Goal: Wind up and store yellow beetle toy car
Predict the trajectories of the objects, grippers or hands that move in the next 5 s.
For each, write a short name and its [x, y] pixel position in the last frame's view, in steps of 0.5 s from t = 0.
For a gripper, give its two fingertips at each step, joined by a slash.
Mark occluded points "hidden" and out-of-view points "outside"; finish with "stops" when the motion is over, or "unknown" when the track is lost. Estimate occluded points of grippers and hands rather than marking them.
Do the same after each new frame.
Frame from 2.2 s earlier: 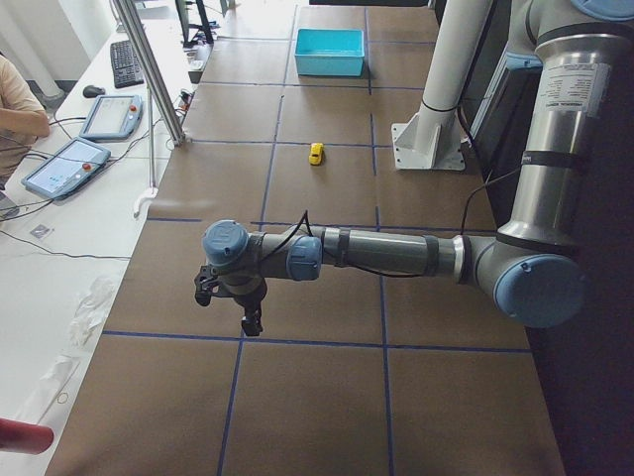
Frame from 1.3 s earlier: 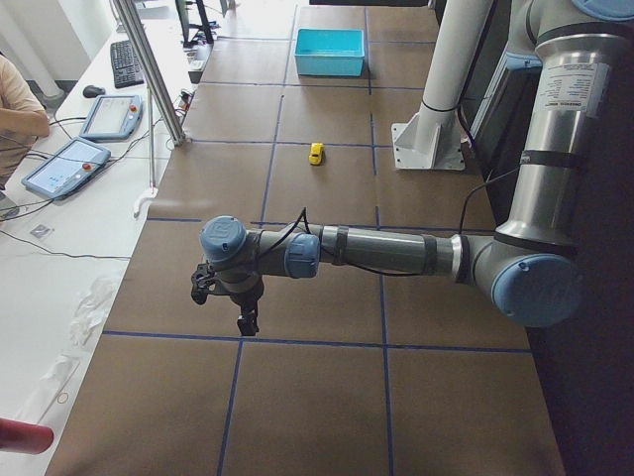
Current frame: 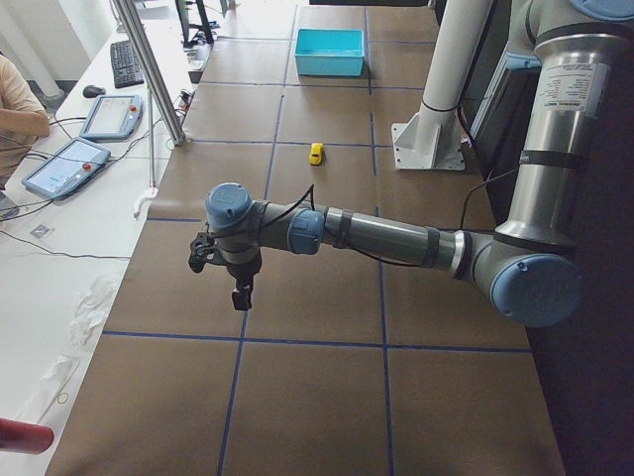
robot's left gripper: [247, 303]/[255, 271] [252, 261]/[265, 234] [292, 197]/[312, 177] [320, 180]/[341, 165] [326, 162]/[348, 151] [316, 146]/[338, 139] [316, 136]/[339, 136] [317, 140]/[339, 141] [309, 136]/[331, 139] [305, 136]/[327, 139] [306, 141]/[327, 143]

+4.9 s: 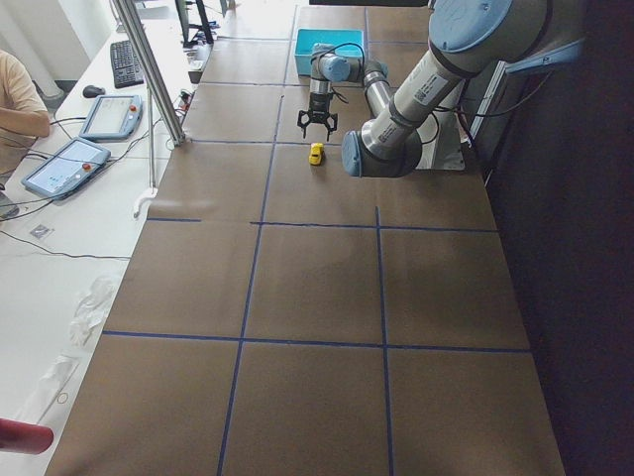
yellow beetle toy car: [316, 154] [316, 154] [316, 154] [316, 153] [316, 149] [317, 145] [319, 143] [322, 141] [325, 140] [322, 147] [320, 155]
robot's left gripper: [306, 140]/[327, 142] [305, 144]/[326, 146] [306, 147]/[324, 149] [305, 148]/[323, 150] [312, 151]/[322, 152] [314, 148]/[324, 148] [314, 136]/[324, 137] [320, 136]/[330, 137] [321, 139]/[331, 139] [320, 145]/[330, 145] [316, 153]/[326, 153]

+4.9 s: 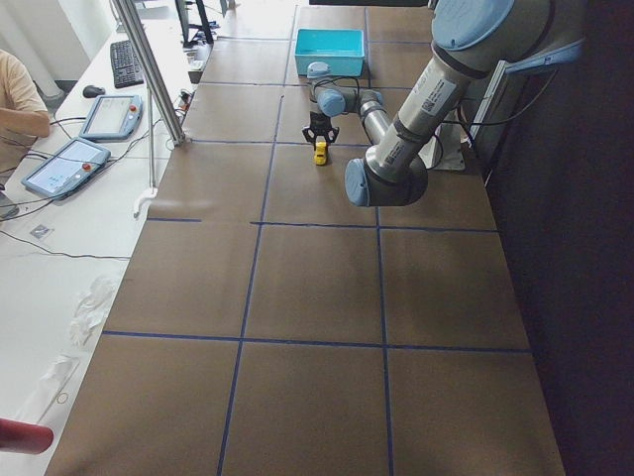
yellow beetle toy car: [320, 153] [321, 160] [321, 166] hidden hidden [329, 83] stops
robot's left gripper: [316, 151]/[327, 151] [316, 160]/[327, 160] [312, 162]/[330, 163] [305, 156]/[327, 157] [303, 166]/[327, 167] [292, 197]/[320, 194] [299, 247]/[325, 232] [308, 312]/[324, 280] [313, 362]/[318, 321] [309, 364]/[310, 323] [302, 368]/[301, 327]
robot's right gripper: [318, 8]/[319, 0] [317, 8]/[319, 0] [317, 9]/[319, 1] [318, 11]/[319, 3] [317, 11]/[318, 4] [298, 4]/outside [287, 6]/outside [297, 29]/[289, 19] [305, 38]/[292, 31] [316, 51]/[297, 48] [329, 67]/[310, 66]

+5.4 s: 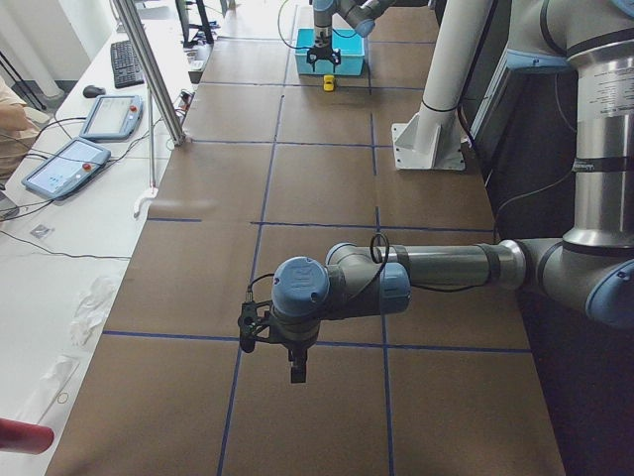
yellow beetle toy car: [329, 83] [329, 83] [329, 83] [330, 83] [328, 74] [326, 61] [324, 47] [328, 47] [332, 48] [337, 49] hidden
robot's left gripper: [298, 371]/[297, 330] [295, 373]/[295, 331] [289, 373]/[291, 331] [281, 369]/[285, 328] [279, 370]/[284, 328] [276, 367]/[282, 326] [274, 365]/[281, 325] [272, 361]/[279, 321] [269, 359]/[277, 319] stops
robot's right gripper: [334, 75]/[316, 74] [337, 81]/[319, 81] [341, 83]/[323, 83] [341, 84]/[324, 85] [338, 84]/[329, 84] [336, 77]/[327, 77] [330, 50]/[321, 50] [339, 28]/[330, 28] [339, 37]/[330, 37] [342, 56]/[334, 55] [342, 63]/[334, 62]

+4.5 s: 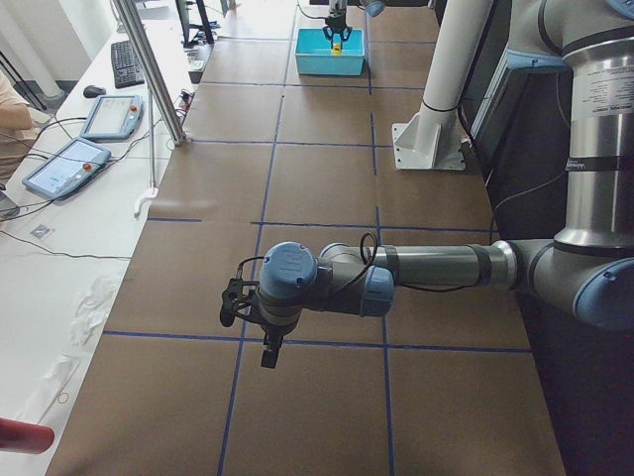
robot's right gripper: [342, 56]/[334, 56] [342, 63]/[334, 62] [345, 63]/[333, 62] [345, 57]/[327, 55] [335, 34]/[318, 30] [326, 20]/[314, 13] [325, 7]/[322, 1] [331, 3]/outside stops

